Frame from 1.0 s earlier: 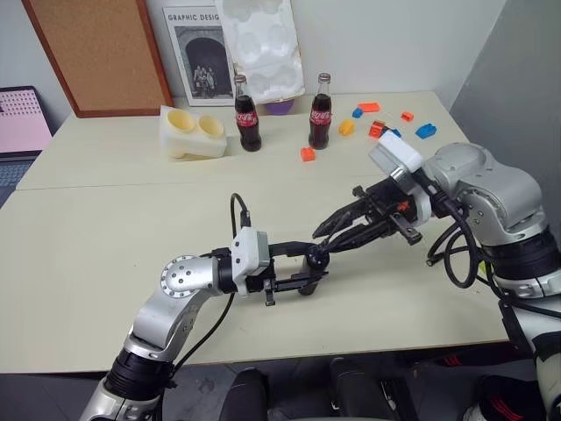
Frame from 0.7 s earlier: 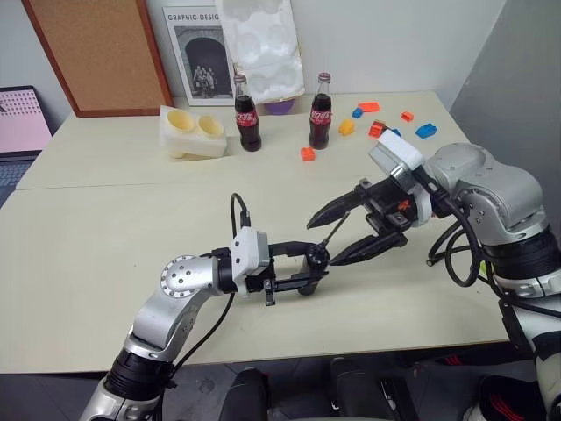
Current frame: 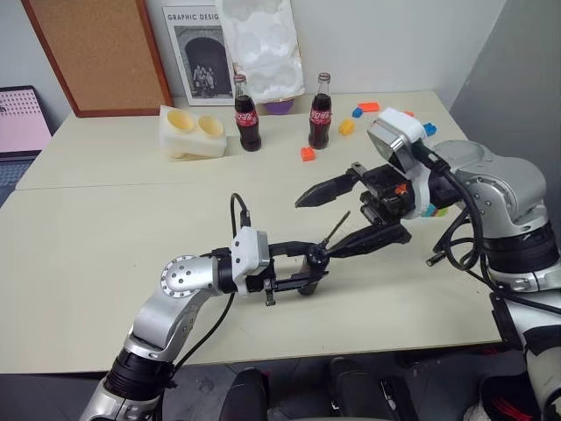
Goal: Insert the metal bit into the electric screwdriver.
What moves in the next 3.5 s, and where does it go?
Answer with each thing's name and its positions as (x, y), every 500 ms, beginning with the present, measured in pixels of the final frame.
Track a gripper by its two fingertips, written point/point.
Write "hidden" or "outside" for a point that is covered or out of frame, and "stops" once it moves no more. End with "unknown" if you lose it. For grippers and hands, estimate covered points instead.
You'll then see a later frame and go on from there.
black electric screwdriver: (313, 268) (313, 268) (313, 268) (315, 268) (315, 267) (310, 257) (293, 242) (275, 227)
long metal bit: (338, 225) (335, 221) (335, 222) (336, 224) (337, 221) (335, 211) (330, 221) (324, 232)
left gripper: (319, 248)/(328, 273) (319, 248)/(328, 273) (320, 248)/(329, 273) (322, 248)/(332, 273) (322, 246)/(332, 270) (316, 236)/(325, 259) (293, 227)/(296, 247) (270, 218)/(268, 236)
right gripper: (295, 206)/(323, 254) (295, 194)/(316, 239) (297, 203)/(316, 246) (300, 214)/(315, 251) (305, 212)/(316, 242) (315, 170)/(326, 222) (341, 188)/(344, 237) (366, 205)/(361, 251)

